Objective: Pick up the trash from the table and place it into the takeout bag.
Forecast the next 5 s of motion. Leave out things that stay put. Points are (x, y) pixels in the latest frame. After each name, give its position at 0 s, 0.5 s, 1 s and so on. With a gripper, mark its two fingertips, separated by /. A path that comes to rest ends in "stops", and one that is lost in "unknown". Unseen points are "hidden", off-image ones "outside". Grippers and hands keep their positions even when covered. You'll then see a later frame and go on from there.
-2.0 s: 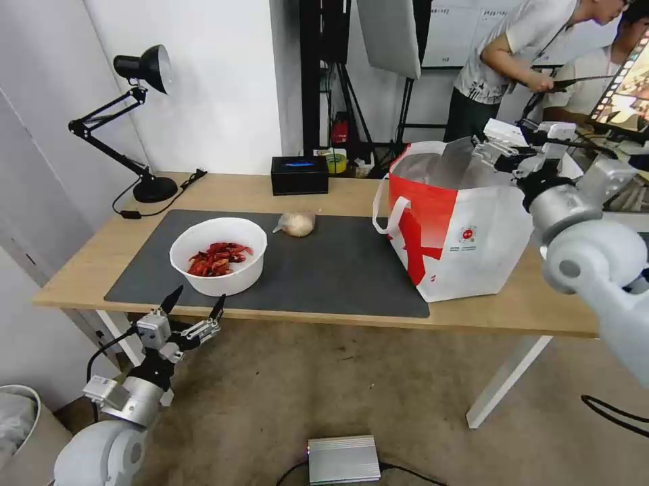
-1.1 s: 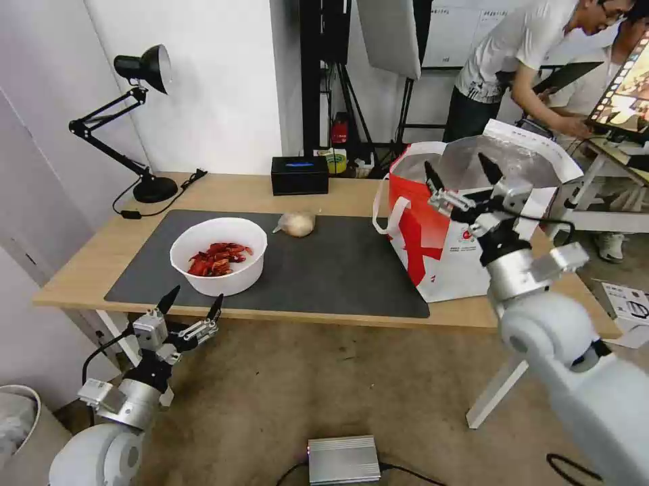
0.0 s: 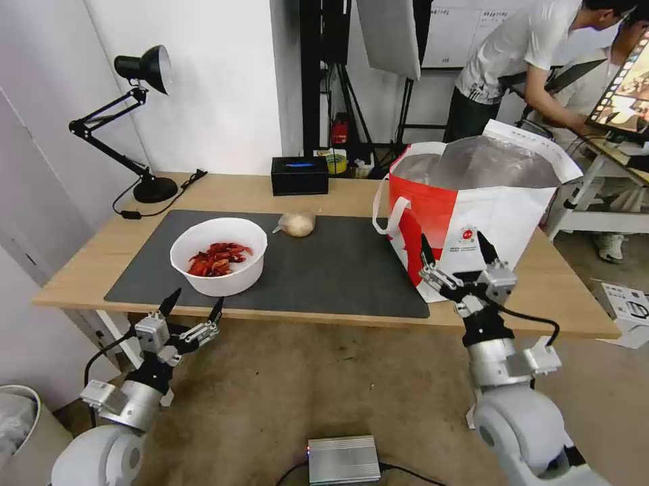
robot's left gripper: (179, 291)/(223, 299) (180, 294)/(224, 302) (179, 299)/(222, 306) (180, 300)/(223, 307) (179, 299)/(222, 306) (177, 300)/(220, 307) (180, 301)/(223, 308) (177, 303)/(221, 310) (174, 304)/(218, 310) stops
robot's right gripper: (477, 235)/(424, 238) (479, 279)/(427, 276) (457, 295)/(409, 291) (449, 300)/(402, 297) (448, 302)/(401, 299) (444, 303)/(397, 301) (423, 286)/(377, 289) (398, 253)/(355, 259) (375, 220)/(334, 228) (348, 192)/(309, 200) (326, 184)/(289, 191)

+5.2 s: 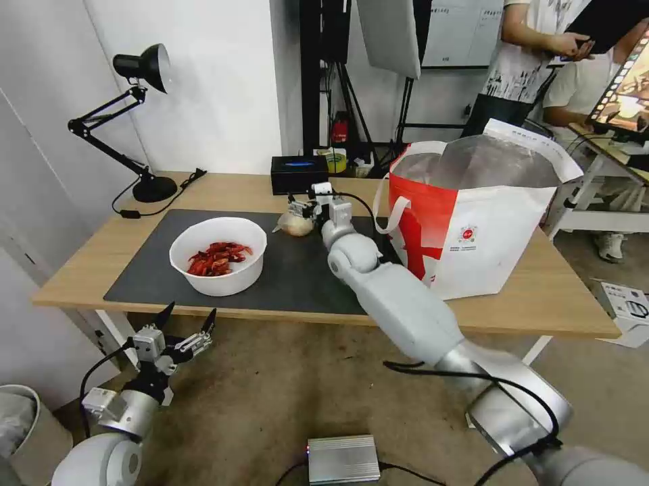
beige food in clear plastic bag: (296, 224) (296, 224) (296, 224) (297, 223) (299, 221) (301, 216) (301, 204) (315, 192) (348, 187) (389, 202) (434, 199)
robot's right gripper: (325, 186)/(289, 193) (314, 194)/(280, 198) (319, 212)/(287, 217) (321, 220)/(291, 224) (313, 222)/(300, 224) (308, 226)/(304, 226) (305, 211)/(303, 212) (317, 205)/(316, 206) (350, 203)/(349, 203) (396, 216)/(395, 216) (434, 217)/(433, 218)

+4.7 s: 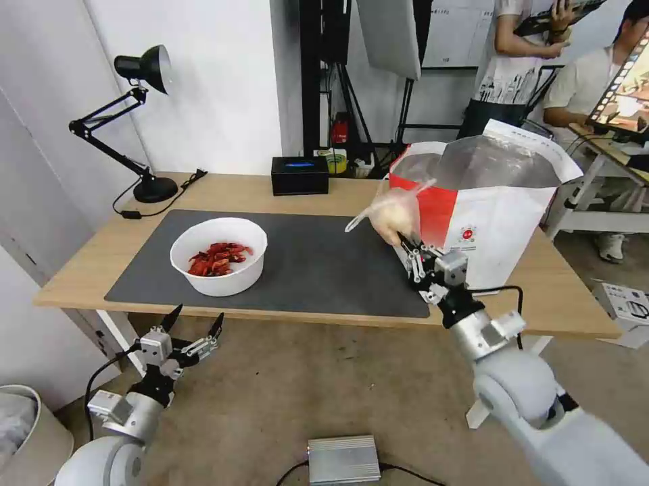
beige food in clear plastic bag: (393, 215) (461, 188) (542, 115) (528, 126) (514, 137) (500, 152) (463, 182) hidden hidden hidden hidden
robot's right gripper: (401, 228)/(400, 228) (469, 199)/(468, 200) (536, 134)/(535, 134) (533, 125)/(533, 125) (511, 144)/(511, 144) (502, 161)/(496, 159) (510, 169)/(480, 159) (515, 138)/(469, 129) (498, 135)/(448, 137) (510, 171)/(458, 173) (506, 249)/(454, 247)

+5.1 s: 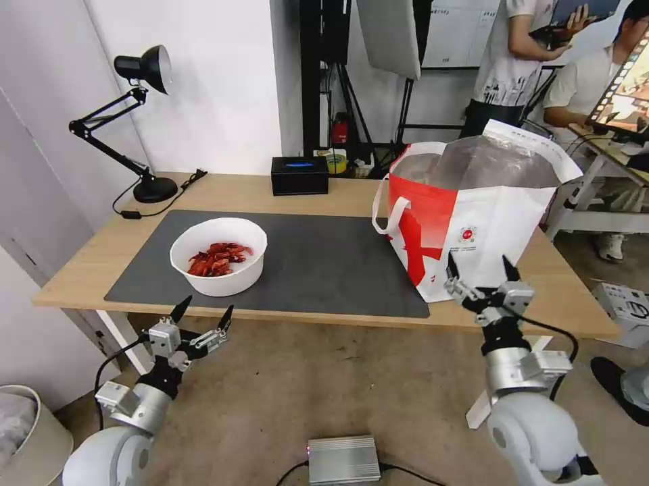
robot's left gripper: (190, 298)/(232, 307) (186, 295)/(228, 302) (181, 293)/(224, 299) (179, 292)/(222, 298) (179, 292)/(222, 298) (179, 285)/(221, 292) (164, 250)/(207, 255) (146, 228)/(187, 228) (158, 234)/(196, 236) (160, 235)/(197, 236) (174, 244)/(200, 244)
robot's right gripper: (502, 257)/(450, 255) (458, 294)/(410, 295) (452, 306)/(402, 309) (440, 318)/(391, 323) (431, 320)/(382, 327) stops

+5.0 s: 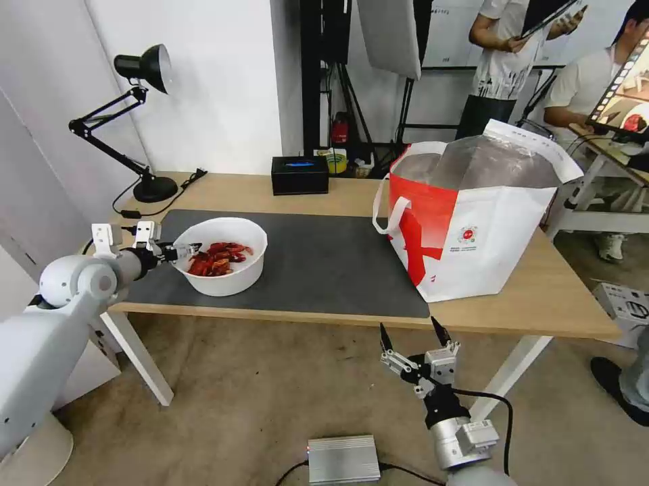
white bowl of crayfish shells: (219, 256) (224, 257) (244, 260) (277, 263) (325, 258) (387, 248) (453, 234) (514, 214) (565, 186) (591, 160) (558, 134)
robot's left gripper: (174, 244)/(200, 244) (189, 248)/(197, 248) (206, 248)/(206, 248) (248, 234)/(248, 234) (292, 225)/(292, 225) (347, 207)/(347, 207) (416, 185)/(417, 185) (459, 169)/(459, 169) (510, 132)/(510, 132) (520, 126)/(520, 126) (485, 108)/(485, 108)

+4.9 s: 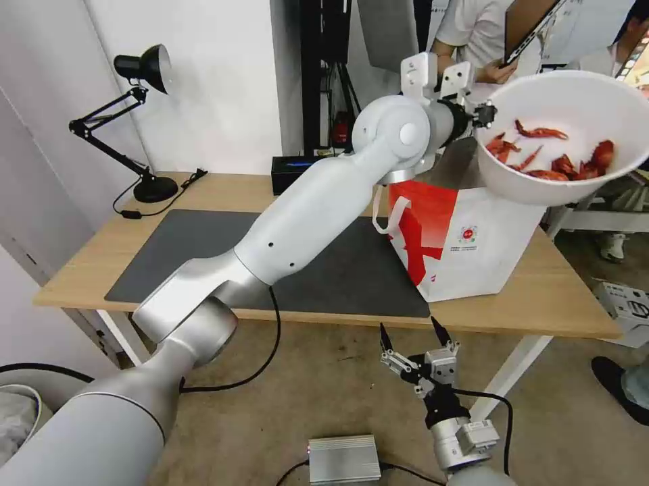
white bowl of crayfish shells: (564, 137) (534, 124) (519, 130) (500, 131) (485, 142) (474, 161) (472, 172) (471, 176) stops
robot's left gripper: (492, 111)/(493, 111) (464, 106)/(465, 105) (451, 116)/(452, 116) (438, 116)/(438, 116) (422, 134)/(422, 134) (421, 150)/(421, 150) (414, 157)/(430, 153) (402, 159)/(443, 150) (396, 162)/(442, 157) (403, 145)/(449, 151) (416, 116)/(461, 133)

